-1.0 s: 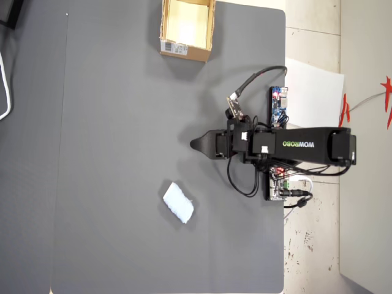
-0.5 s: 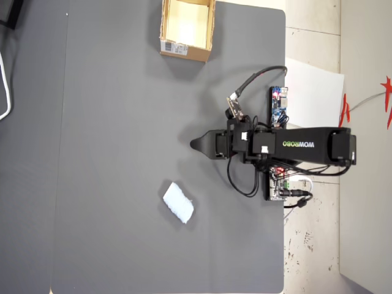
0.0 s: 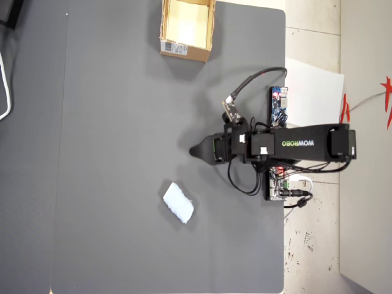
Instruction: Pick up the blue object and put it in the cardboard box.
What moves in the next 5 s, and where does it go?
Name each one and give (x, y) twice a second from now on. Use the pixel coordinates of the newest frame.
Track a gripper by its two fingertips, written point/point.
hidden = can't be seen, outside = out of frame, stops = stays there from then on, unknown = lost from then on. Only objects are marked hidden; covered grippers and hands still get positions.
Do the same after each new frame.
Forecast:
light blue sponge: (178, 203) (178, 203) (178, 203) (180, 203) (182, 202) (179, 184) (177, 141) (183, 86) (184, 22) (186, 15) (187, 13)
black robot gripper: (189, 151)/(191, 152) (184, 175)/(191, 173) (174, 197)/(190, 189) (170, 210)/(189, 197) (175, 209)/(188, 199) (172, 185)/(184, 180) (168, 130)/(178, 134) (181, 70)/(187, 79) (187, 6)/(190, 20) (183, 2)/(189, 25) (168, 49)/(171, 58)

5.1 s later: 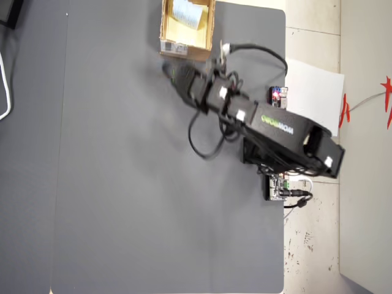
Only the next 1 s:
black robot gripper: (163, 66)/(165, 68) (177, 124)/(179, 126) (188, 142)/(190, 142)

